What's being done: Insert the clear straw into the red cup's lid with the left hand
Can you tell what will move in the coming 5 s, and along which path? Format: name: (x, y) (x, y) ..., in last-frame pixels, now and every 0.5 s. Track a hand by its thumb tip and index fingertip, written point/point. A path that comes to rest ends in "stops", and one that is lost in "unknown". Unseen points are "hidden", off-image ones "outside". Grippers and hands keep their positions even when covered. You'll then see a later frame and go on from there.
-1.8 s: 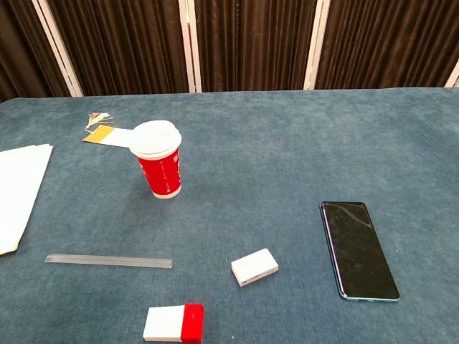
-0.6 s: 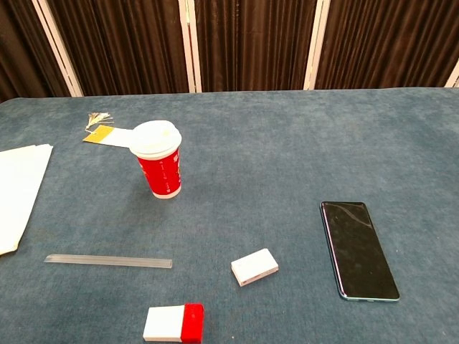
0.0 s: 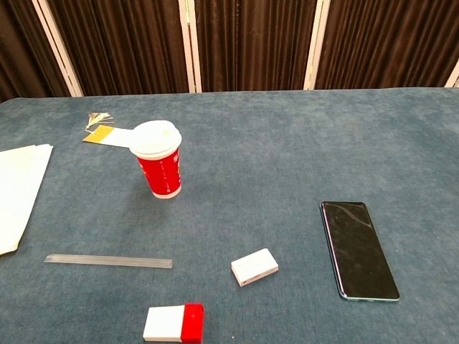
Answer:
clear plastic straw: (108, 261) (108, 261) (108, 261) (110, 261) (113, 262) (115, 260) (109, 237) (101, 158) (116, 74) (154, 52) (178, 60)
left robot hand: outside (43, 239)/(50, 221) (58, 250)/(66, 231) (78, 265)/(86, 248) (95, 267)/(103, 251) (105, 264)/(111, 252) (98, 240)/(104, 229) (85, 168)/(89, 158) (108, 91)/(111, 82) (152, 71)/(155, 63) (177, 75)/(179, 69)

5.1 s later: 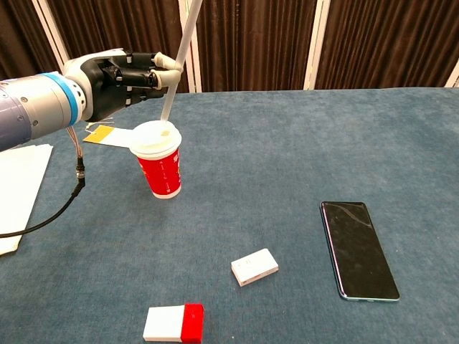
clear plastic straw: (180, 62) (181, 68) (179, 69) (179, 78) (179, 75) (182, 78) (182, 82) (168, 84) (168, 132) (166, 145) (166, 145)
left robot hand: (179, 76)/(181, 70) (179, 86)/(181, 79) (177, 88)/(179, 82) (175, 94)/(177, 87) (175, 90)/(178, 84) (179, 94)/(182, 87) (179, 99)/(182, 91) (177, 106)/(183, 97) (174, 105)/(182, 92) (161, 91)/(171, 72) outside

